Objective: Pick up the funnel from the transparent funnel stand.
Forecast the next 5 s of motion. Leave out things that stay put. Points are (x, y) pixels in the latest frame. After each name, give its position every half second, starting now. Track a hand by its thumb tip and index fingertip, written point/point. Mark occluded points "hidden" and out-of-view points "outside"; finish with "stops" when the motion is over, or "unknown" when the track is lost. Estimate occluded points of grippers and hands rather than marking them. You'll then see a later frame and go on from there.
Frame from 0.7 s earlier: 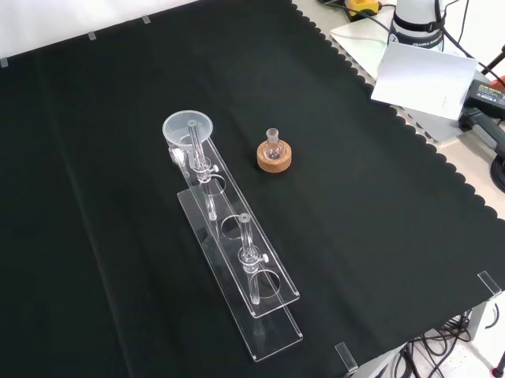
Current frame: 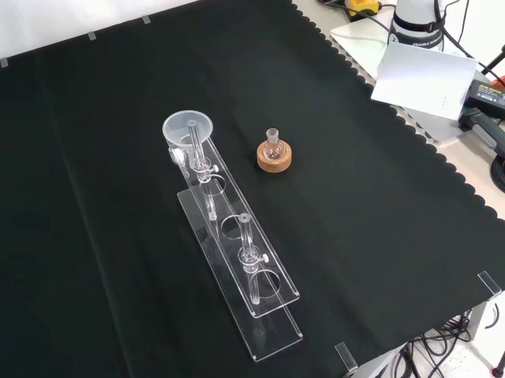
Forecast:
five-fingered robot hand: outside outside outside outside (201, 72)/(129, 64) (214, 103)/(138, 102) (224, 122)/(146, 126) (228, 129)/(150, 138) (227, 132)/(150, 141) (224, 135)/(149, 144) (224, 136)/(149, 146)

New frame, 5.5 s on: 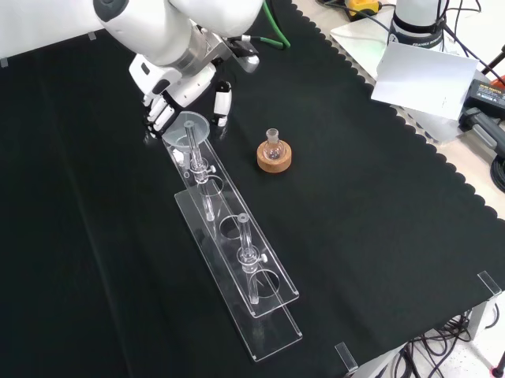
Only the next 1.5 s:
translucent plastic funnel: (185, 134) (180, 121) (179, 96) (182, 75)
five-fingered robot hand: (218, 139)/(151, 145) (214, 130)/(143, 127) (214, 107)/(139, 101) (217, 87)/(141, 80)

